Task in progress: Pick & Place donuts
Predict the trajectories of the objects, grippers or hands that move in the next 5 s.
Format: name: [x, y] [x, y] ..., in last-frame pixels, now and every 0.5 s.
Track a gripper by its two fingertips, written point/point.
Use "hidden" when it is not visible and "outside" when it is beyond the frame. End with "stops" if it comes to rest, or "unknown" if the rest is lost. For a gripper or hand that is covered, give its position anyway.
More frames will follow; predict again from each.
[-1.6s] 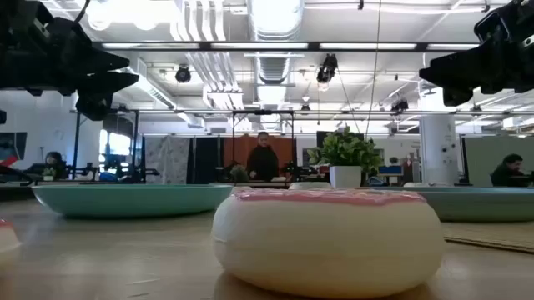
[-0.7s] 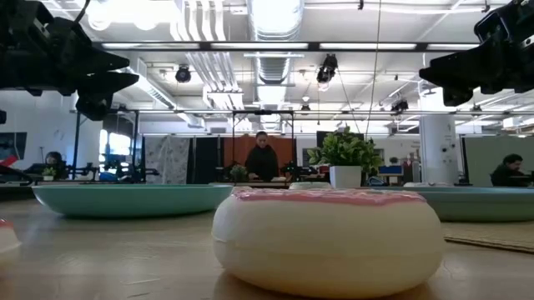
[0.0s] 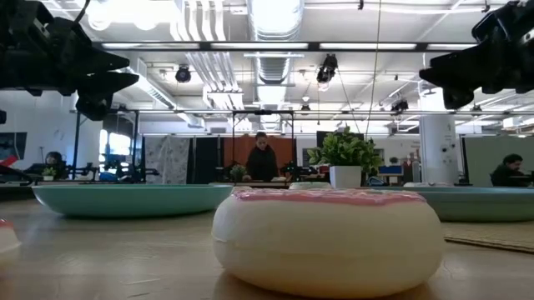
large donut with pale drizzled icing: [428, 191] [428, 191] [428, 191] [428, 191] [428, 191] [428, 191] [424, 181] [407, 144] [406, 161] [405, 179] [404, 190]
robot's right gripper: [429, 65]/[421, 74] [411, 82]/[411, 96] [405, 82]/[406, 94] [387, 121]/[396, 132] [427, 164]/[452, 167] [433, 189]/[455, 188] [432, 198]/[438, 198] [415, 151]/[416, 151] [421, 180]/[422, 180] [404, 164]/[413, 167] [333, 148]/[352, 155]

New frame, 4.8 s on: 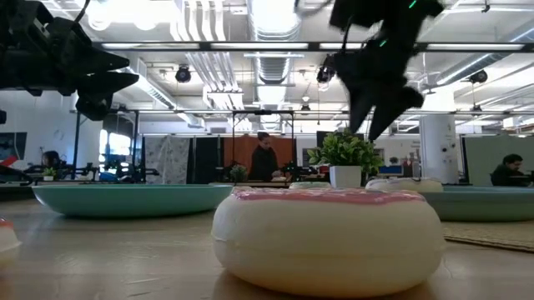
large donut with mint green icing: [311, 190] [312, 190] [312, 190] [334, 162] [370, 116] [484, 140] [473, 173] [473, 181] stops
robot's left gripper: [134, 85]/[128, 74] [134, 85]/[128, 75] [134, 86]/[128, 75] [134, 86]/[128, 75] [134, 86]/[128, 75] [134, 86]/[128, 75] [134, 86]/[128, 75] [134, 86]/[128, 75] [139, 72]/[134, 57] [142, 58]/[139, 41] [144, 67]/[142, 50]
robot's right gripper: [351, 136]/[368, 141] [322, 168]/[343, 174] [310, 194]/[331, 196] [316, 183]/[318, 184] [375, 125]/[375, 125] [478, 157]/[479, 162] [463, 165]/[464, 173] [402, 105]/[392, 116] [382, 92]/[382, 106] [377, 82]/[381, 100] [365, 93]/[355, 119]

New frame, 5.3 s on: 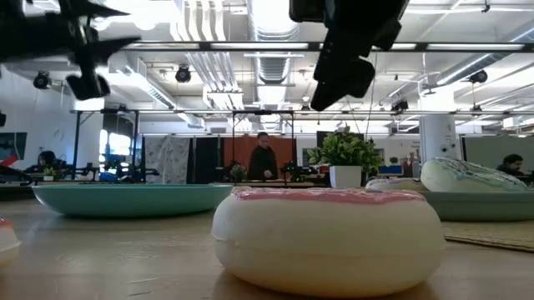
large donut with pink icing: [328, 242] [328, 242] [328, 242] [328, 242] [328, 242] [328, 242] [328, 242] [334, 233] [368, 184] [403, 135] [408, 148]
robot's left gripper: [145, 43]/[142, 24] [170, 48]/[166, 26] [219, 92]/[222, 71] [263, 147]/[272, 126] [289, 149]/[303, 129] [297, 151]/[318, 125] [298, 175]/[325, 151] [291, 237]/[312, 239] [329, 142]/[329, 142] [396, 121]/[397, 121] [387, 159]/[406, 151]
robot's right gripper: [324, 83]/[320, 108] [413, 67]/[409, 86] [482, 69]/[466, 88] [478, 53]/[459, 71] [469, 58]/[451, 73] [460, 59]/[445, 73] [461, 59]/[445, 74] [461, 60]/[446, 74] [464, 40]/[449, 58] [472, 44]/[456, 61] [467, 45]/[452, 61]

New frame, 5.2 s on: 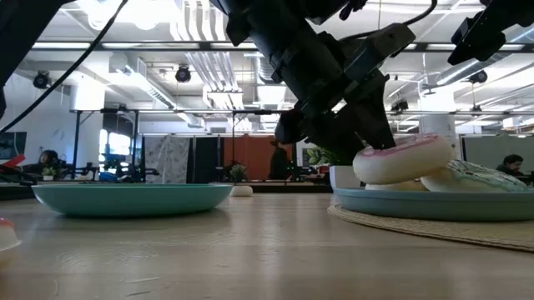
large donut with pink icing: [403, 159] [403, 160] [406, 163] [409, 166] [411, 168] [409, 169] stops
robot's left gripper: [376, 166]/[394, 159] [376, 165]/[395, 158] [380, 162]/[399, 155] [380, 163]/[399, 155] [372, 160]/[392, 151] [310, 107]/[328, 102] [196, 105]/[208, 109] [159, 163]/[169, 164] [156, 176]/[168, 176] [153, 185]/[165, 185] [159, 187]/[160, 187]
robot's right gripper: [467, 45]/[452, 62] [476, 57]/[456, 79] [439, 98]/[423, 122] [430, 147]/[414, 164] [426, 120]/[413, 140] [433, 109]/[421, 127] [411, 95]/[405, 113] [377, 92]/[384, 110] [367, 100]/[377, 115] [366, 100]/[377, 116] [371, 108]/[382, 123]

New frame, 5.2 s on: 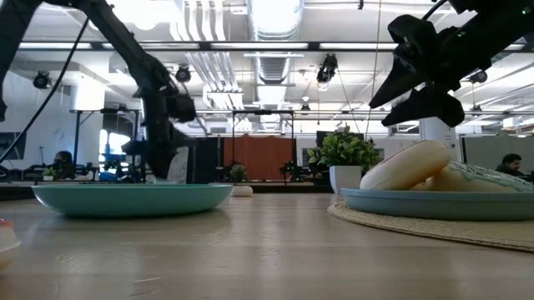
small donut with blue icing: [164, 183] [143, 148] [92, 184] hidden hidden hidden hidden hidden hidden hidden hidden
small cream donut: [240, 191] [240, 191] [240, 191] [240, 191] [240, 191] [240, 191] [241, 191] [246, 191] [248, 186] [226, 167] [156, 169]
robot's left gripper: [163, 179]/[163, 179] [143, 148]/[143, 148] [87, 186]/[90, 185] [137, 144]/[152, 138] [211, 166]/[224, 161] [237, 186]/[250, 182] [233, 172]/[244, 170] [227, 192]/[238, 191] [239, 198]/[242, 197] [233, 153]/[233, 153] [138, 173]/[138, 173]
robot's right gripper: [371, 108]/[382, 123] [376, 108]/[384, 123] [379, 103]/[383, 120] [379, 101]/[383, 118] [375, 96]/[380, 114] [373, 99]/[380, 116] [374, 102]/[381, 119] [375, 104]/[382, 121] [376, 105]/[383, 122] [377, 107]/[385, 123] [380, 111]/[386, 126]

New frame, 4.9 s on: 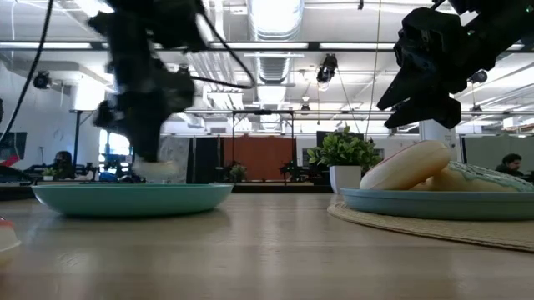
small pale yellow donut: hidden hidden hidden hidden hidden hidden hidden [161, 182] [164, 173] [159, 158] [157, 138]
robot's left gripper: [156, 166]/[156, 166] [113, 182]/[120, 182] [117, 137]/[126, 139] [128, 166]/[137, 166] [122, 188]/[129, 190] [134, 192]/[134, 192] [166, 153]/[166, 153] [172, 187]/[176, 187] [176, 165]/[187, 163] [146, 164]/[144, 165] [148, 150]/[141, 151]
robot's right gripper: [380, 110]/[386, 126] [381, 112]/[386, 127] [381, 112]/[387, 127] [379, 111]/[387, 127] [377, 111]/[386, 127] [377, 111]/[386, 127] [378, 111]/[386, 127] [382, 112]/[389, 128] [384, 111]/[390, 128] [389, 94]/[395, 120] [307, 84]/[311, 101]

